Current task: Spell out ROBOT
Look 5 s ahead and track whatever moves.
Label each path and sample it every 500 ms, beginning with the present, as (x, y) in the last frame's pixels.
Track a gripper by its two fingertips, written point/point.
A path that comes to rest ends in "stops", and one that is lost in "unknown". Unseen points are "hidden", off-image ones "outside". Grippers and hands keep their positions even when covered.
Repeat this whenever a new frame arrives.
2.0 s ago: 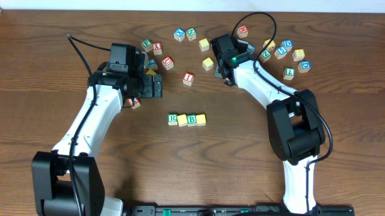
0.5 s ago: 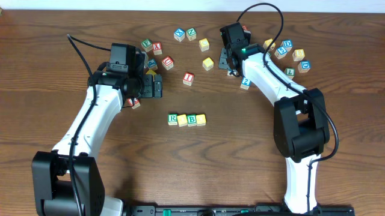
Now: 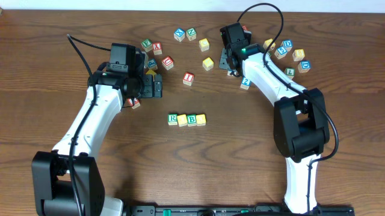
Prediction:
robot's right gripper: (228, 60)/(240, 63) (227, 59)/(238, 62) (228, 61)/(238, 63) (228, 65)/(238, 67) (229, 68)/(239, 70) (230, 70)/(239, 73) (229, 68)/(237, 70) (230, 68)/(237, 70) (231, 70)/(237, 71) (231, 64)/(237, 66) (237, 62)/(242, 64)

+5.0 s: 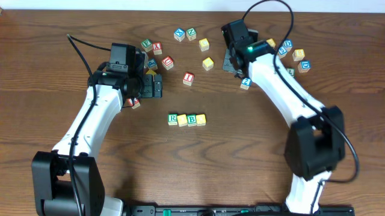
robot's right gripper: (237, 63)/(241, 64) (227, 69)/(233, 69) (220, 94)/(225, 94) (221, 103)/(226, 103) (220, 109)/(225, 109) (219, 116)/(224, 117) (214, 117)/(219, 118) (211, 120)/(216, 120) stops

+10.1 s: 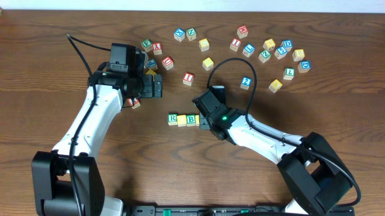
robot's right gripper: (207, 115)/(217, 114) (213, 105)/(223, 105) (228, 113)/(233, 113) (220, 118)/(225, 117) (218, 117)/(223, 117) (216, 117)/(221, 117) (216, 117)/(220, 116) (215, 117)/(220, 117) (224, 112)/(228, 112) (243, 103)/(249, 104) (250, 103)/(255, 104)

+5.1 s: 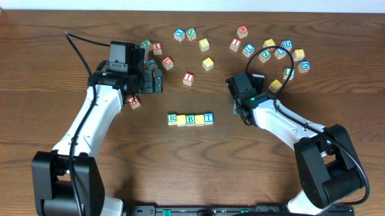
robot's left gripper: (134, 80)/(161, 80) (134, 80)/(161, 81) (140, 91)/(159, 91) (150, 95)/(165, 96) (162, 95)/(173, 97) (165, 104)/(173, 105) (164, 107)/(172, 108) (167, 111)/(174, 111) (169, 112)/(176, 112) (165, 106)/(172, 106) (148, 112)/(154, 111)
robot's right gripper: (249, 103)/(254, 104) (248, 103)/(254, 104) (245, 102)/(251, 103) (238, 100)/(254, 103) stops

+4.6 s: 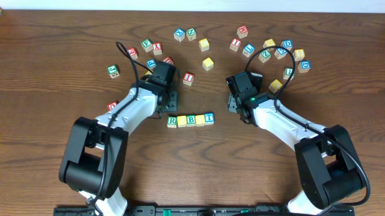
robot's left gripper: (162, 104)/(169, 104) (147, 117)/(154, 116) (150, 124)/(157, 123) (156, 122)/(163, 122) (161, 124)/(168, 124) (161, 124)/(168, 124) (152, 121)/(158, 121) (151, 120)/(158, 120) (147, 115)/(153, 113) (149, 120)/(155, 119) (160, 123)/(165, 123)
robot's right gripper: (236, 100)/(255, 104) (236, 100)/(255, 104) (236, 100)/(255, 104) (236, 100)/(255, 104) (236, 100)/(255, 104) (236, 100)/(255, 104) (237, 100)/(253, 104) (242, 105)/(249, 106) (242, 107)/(242, 107) (232, 108)/(232, 108) (232, 108)/(232, 108)

